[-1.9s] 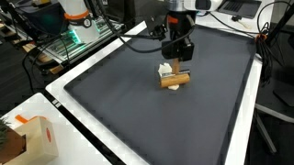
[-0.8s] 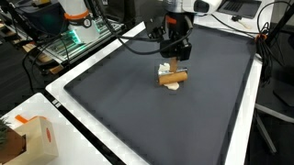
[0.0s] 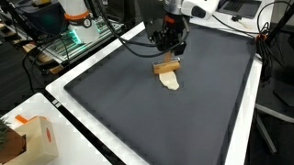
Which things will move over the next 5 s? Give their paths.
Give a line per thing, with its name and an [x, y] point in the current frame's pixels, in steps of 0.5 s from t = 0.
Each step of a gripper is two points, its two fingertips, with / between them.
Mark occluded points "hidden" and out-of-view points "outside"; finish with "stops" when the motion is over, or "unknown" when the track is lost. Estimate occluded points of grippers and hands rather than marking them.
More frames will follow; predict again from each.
wooden hand roller: [166, 64] [165, 62] [165, 61] [165, 61] [168, 55] [171, 49] [177, 40] [183, 33] [186, 33] [184, 38] [182, 44]
gripper: [172, 54]/[169, 45] [171, 53]/[168, 44] [171, 53]/[168, 44] [171, 52]/[168, 43] [175, 45]/[171, 35] [177, 35]/[174, 25] [178, 33]/[176, 22] [185, 23]/[185, 10] [187, 27]/[188, 14] [184, 34]/[187, 22] [182, 41]/[186, 30]

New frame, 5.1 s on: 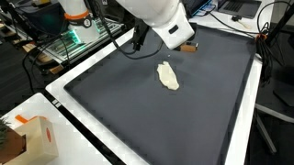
wooden hand roller: [182, 44] [181, 49] [181, 51] [181, 52] [177, 56] [168, 61] [160, 62] [157, 65] [150, 78] [142, 85] [139, 86]
gripper: [182, 42]/[185, 31] [181, 47]/[185, 35] [181, 49]/[185, 38] [181, 51]/[186, 40] [178, 52]/[184, 41] [169, 53]/[176, 43] [161, 52]/[170, 44] [159, 54]/[168, 46] [155, 65]/[166, 61] [149, 72]/[160, 71] [146, 73]/[157, 73]

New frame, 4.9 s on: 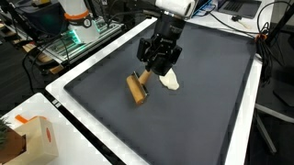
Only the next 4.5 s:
wooden hand roller: [139, 87] [138, 85] [138, 83] [142, 81] [145, 79] [147, 78] [153, 75] [158, 69] [163, 63] [168, 57]
gripper: [147, 73]/[158, 73] [144, 71]/[155, 73] [147, 70]/[157, 71] [151, 68]/[161, 69] [154, 66]/[163, 67] [156, 64]/[165, 64] [161, 61]/[170, 60] [165, 55]/[174, 52] [169, 48]/[177, 43] [172, 42]/[180, 34]

